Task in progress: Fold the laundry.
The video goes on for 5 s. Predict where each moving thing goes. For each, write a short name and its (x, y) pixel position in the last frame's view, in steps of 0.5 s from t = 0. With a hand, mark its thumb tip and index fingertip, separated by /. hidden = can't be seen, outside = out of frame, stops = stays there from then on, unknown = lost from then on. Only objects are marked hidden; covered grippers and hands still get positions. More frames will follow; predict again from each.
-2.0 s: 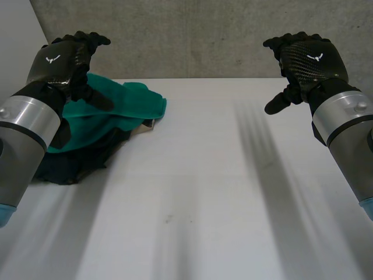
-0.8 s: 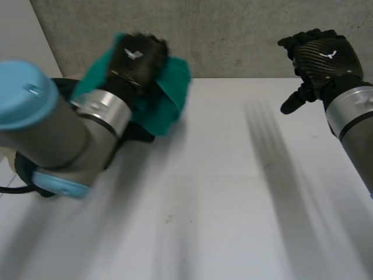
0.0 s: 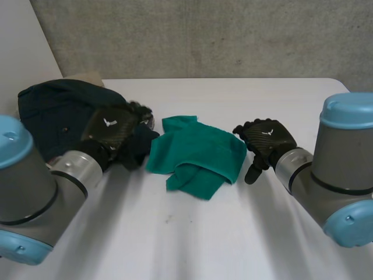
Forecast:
green towel: (198, 156) (198, 156) (186, 156) (195, 154) (237, 154) (233, 159) (231, 158) (226, 157) (220, 156) (212, 155) (204, 153)
left robot hand: (133, 167)/(152, 117) (184, 173)/(197, 143) (172, 140)/(186, 115) (150, 126)/(164, 99) (162, 166)/(179, 129) (195, 188)/(211, 157) (184, 169)/(198, 146) (150, 132)/(159, 115) (133, 115)/(138, 100) (125, 110)/(129, 94) (116, 106)/(120, 91)
right robot hand: (249, 181)/(234, 131) (273, 207)/(260, 159) (244, 184)/(237, 150) (231, 140)/(224, 128) (262, 127)/(252, 118) (270, 156)/(259, 146) (277, 154)/(264, 140) (285, 131)/(268, 112) (307, 150)/(290, 118) (314, 179)/(299, 147) (306, 178)/(290, 148)

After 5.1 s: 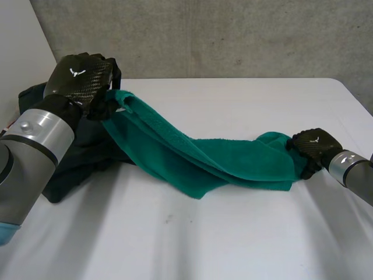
green towel: (203, 153) (199, 153) (213, 105) (227, 57) (237, 93) (240, 146) (239, 144) (238, 138) (248, 160) (242, 29) (236, 114)
left robot hand: (114, 106)/(118, 90) (111, 104)/(115, 89) outside outside (113, 73)/(119, 58) (124, 123)/(131, 108) (122, 121)/(129, 107) (116, 118)/(124, 104) (96, 133)/(105, 119) outside (136, 121)/(143, 105)
right robot hand: (304, 177)/(288, 147) (288, 167)/(276, 148) outside outside (343, 99)/(335, 79) (332, 181)/(319, 155) (352, 190)/(333, 162) (358, 158)/(345, 140) outside outside (337, 120)/(327, 104)

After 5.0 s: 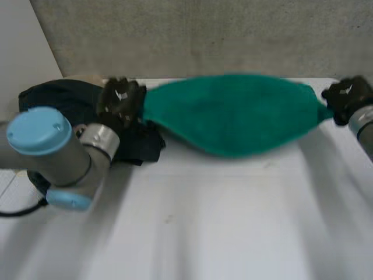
green towel: (236, 114) (240, 143) (244, 166) (244, 165) (245, 163) (242, 157) (242, 159) (244, 163) (245, 166) (246, 169) (237, 169)
left robot hand: (136, 121)/(143, 105) (134, 140)/(143, 123) (134, 153)/(145, 134) (144, 147)/(158, 114) (154, 141)/(172, 94) (132, 119)/(137, 82) (134, 116)/(143, 66) (138, 123)/(149, 69) (142, 130)/(154, 72) (146, 138)/(160, 75) (149, 140)/(164, 76)
right robot hand: (337, 120)/(327, 104) (343, 137)/(331, 121) (346, 152)/(333, 133) (341, 153)/(324, 122) (336, 155)/(316, 111) (331, 131)/(322, 90) (351, 162)/(333, 122) (330, 170)/(310, 128) (308, 178)/(286, 134) (287, 187)/(263, 139) (248, 189)/(234, 170)

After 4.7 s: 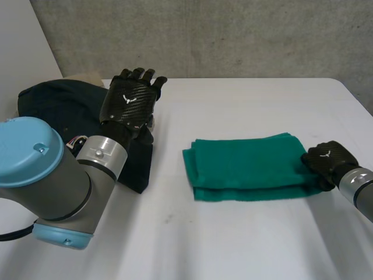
green towel: (254, 169) (226, 170) (226, 170) (226, 170) (226, 170) (243, 161) (314, 129) (340, 122) (350, 123) (354, 124) (354, 124)
dark navy shorts: (83, 140) (83, 140) (83, 140) (83, 140) (83, 140) (83, 140) (83, 140) (83, 140) (83, 140) (104, 148) (140, 161)
left robot hand: (150, 142)/(165, 79) (149, 138)/(163, 74) (202, 169)/(215, 116) (190, 174)/(203, 123) (197, 177)/(232, 122) (200, 178)/(240, 121) (206, 176)/(249, 117) (169, 149)/(209, 95) (120, 115)/(156, 68) (113, 112)/(147, 65) (135, 127)/(168, 79)
right robot hand: (319, 185)/(304, 160) (201, 191)/(188, 177) (246, 180)/(233, 139) (272, 179)/(256, 133) (253, 200)/(243, 151) (265, 167)/(260, 136) (339, 127)/(336, 106) (336, 129)/(322, 99) (310, 141)/(284, 98) (301, 151)/(271, 102) (302, 160)/(275, 109)

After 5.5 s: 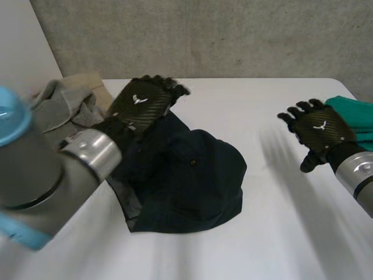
dark navy shorts: (176, 174) (169, 160) (170, 145) (195, 123) (185, 114) (201, 133) (212, 149) (209, 151) (203, 145) (193, 145) (184, 160)
left robot hand: (156, 143)/(188, 93) (138, 146)/(158, 105) (144, 134)/(154, 102) (217, 69)/(231, 44) (178, 50)/(192, 23) (227, 107)/(257, 63) (254, 155)/(293, 101) (192, 164)/(213, 130) (150, 134)/(160, 111) (146, 95)/(158, 67) (147, 153)/(161, 117)
right robot hand: (304, 169)/(279, 116) (292, 178)/(264, 124) (287, 179)/(260, 124) (303, 161)/(287, 104) (280, 173)/(269, 119) (302, 163)/(293, 110) (316, 157)/(308, 108) (296, 165)/(284, 136) (291, 158)/(276, 142) (281, 146)/(268, 129) (254, 152)/(242, 137)

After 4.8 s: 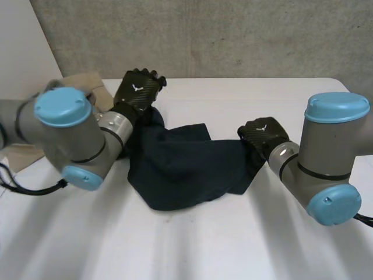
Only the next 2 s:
dark navy shorts: (185, 160) (182, 159) (185, 149) (214, 151) (214, 51)
left robot hand: (148, 120)/(164, 82) (145, 204)/(156, 170) (150, 164)/(162, 143) (126, 115)/(137, 99) outside
right robot hand: (253, 153)/(241, 137) (257, 152)/(245, 137) (262, 145)/(251, 129) (289, 114)/(274, 98) outside

